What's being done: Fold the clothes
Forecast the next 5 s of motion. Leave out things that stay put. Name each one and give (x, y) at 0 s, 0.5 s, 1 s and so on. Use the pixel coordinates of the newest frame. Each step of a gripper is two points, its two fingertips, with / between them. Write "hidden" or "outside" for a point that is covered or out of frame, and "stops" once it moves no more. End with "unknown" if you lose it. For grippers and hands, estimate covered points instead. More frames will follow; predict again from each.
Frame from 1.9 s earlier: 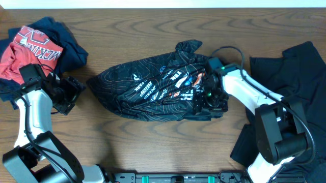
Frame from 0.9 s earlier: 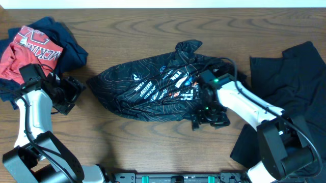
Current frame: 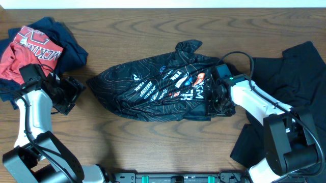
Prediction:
black patterned jersey with sponsor logos: (166, 86) (166, 86) (167, 83) (168, 81) (171, 79) (174, 77) (175, 76) (174, 77) stops
robot's left gripper: (74, 102)/(86, 87) (75, 102)/(86, 87) (79, 97)/(85, 90) (108, 91)/(109, 91) (135, 106)/(140, 104) (129, 115)/(136, 114) (125, 114)/(140, 109) (123, 104)/(136, 98) (114, 104)/(126, 96) (105, 105)/(119, 95) (103, 101)/(113, 92)
robot's right gripper: (207, 115)/(217, 115) (214, 111)/(214, 111) (217, 83)/(217, 83) (215, 79)/(215, 79) (218, 61)/(218, 61) (220, 52)/(220, 52) (212, 48)/(212, 48) (204, 57)/(204, 57) (204, 58)/(204, 58) (207, 57)/(207, 57) (206, 60)/(206, 60)

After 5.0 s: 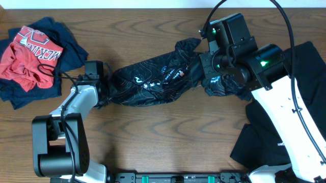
black patterned jersey with sponsor logos: (173, 78) (173, 78) (173, 79) (173, 74) (177, 69) (174, 74) (180, 94) (169, 109) (162, 93) (159, 58) (161, 31)
robot's left gripper: (103, 101)/(113, 92) (107, 96)/(107, 96) (111, 98)/(111, 98) (89, 81)/(89, 81) (54, 72)/(55, 71) (30, 70)/(31, 69) (20, 75)/(21, 75) outside (30, 70)/(31, 69) (59, 8)/(60, 8) outside
robot's right gripper: (206, 60)/(206, 60) (204, 62)/(204, 62) (207, 62)/(207, 62) (229, 47)/(229, 47) (260, 14)/(260, 14) (308, 33)/(308, 33) (310, 58)/(310, 58) (311, 75)/(311, 75) (263, 66)/(263, 66) outside outside

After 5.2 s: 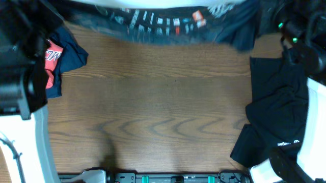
black patterned jersey with sponsor logos: (163, 20) (165, 44) (165, 61) (163, 65) stops
robot's left gripper: (37, 1)/(38, 1) (93, 67)/(94, 67) (88, 69)/(88, 69) (97, 102)/(98, 101) (98, 100)/(98, 100) (98, 99)/(98, 98) (98, 97)/(98, 97) stops
robot's right gripper: (265, 4)/(265, 4) (228, 73)/(228, 73) (222, 101)/(222, 101) (222, 103)/(222, 103) (220, 107)/(220, 107) (218, 108)/(218, 108) (219, 102)/(228, 103) (215, 96)/(224, 96) (201, 118)/(206, 118) (208, 127)/(217, 128) (210, 114)/(222, 115)

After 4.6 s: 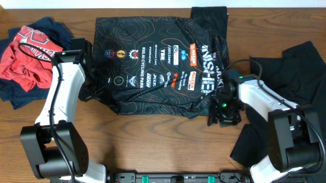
black patterned jersey with sponsor logos: (163, 66) (163, 66) (163, 66) (163, 66) (163, 66) (163, 66) (163, 66) (163, 66) (164, 65) (170, 69) (176, 80)
robot's right gripper: (209, 124)/(221, 126) (209, 114)/(220, 114) (201, 113)/(213, 112) (207, 114)/(216, 114) (214, 113)/(218, 113) (211, 117)/(216, 118) (207, 115)/(212, 115) (211, 116)/(211, 116) (221, 93)/(221, 93) (227, 116)/(227, 116) (227, 136)/(242, 138)

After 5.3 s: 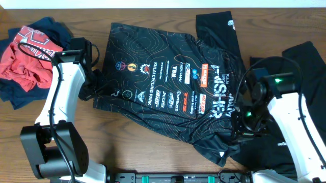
robot's right gripper: (232, 140)/(237, 141) (219, 159)/(219, 159) (215, 160)/(215, 160) (208, 161)/(222, 163) (202, 154)/(216, 157) (198, 143)/(211, 148) (217, 141)/(218, 141) (226, 132)/(226, 132) (222, 140)/(222, 140) (220, 149)/(220, 149) (218, 141)/(218, 141)

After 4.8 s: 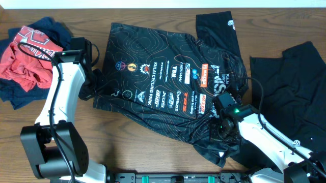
robot's right gripper: (216, 139)/(216, 139) (217, 144)/(217, 144) (213, 133)/(213, 133) (225, 108)/(225, 108) (214, 108)/(222, 107) (205, 123)/(220, 121) (208, 150)/(222, 149) (215, 144)/(231, 146) (216, 142)/(228, 144) (215, 140)/(226, 143) (221, 140)/(221, 140)

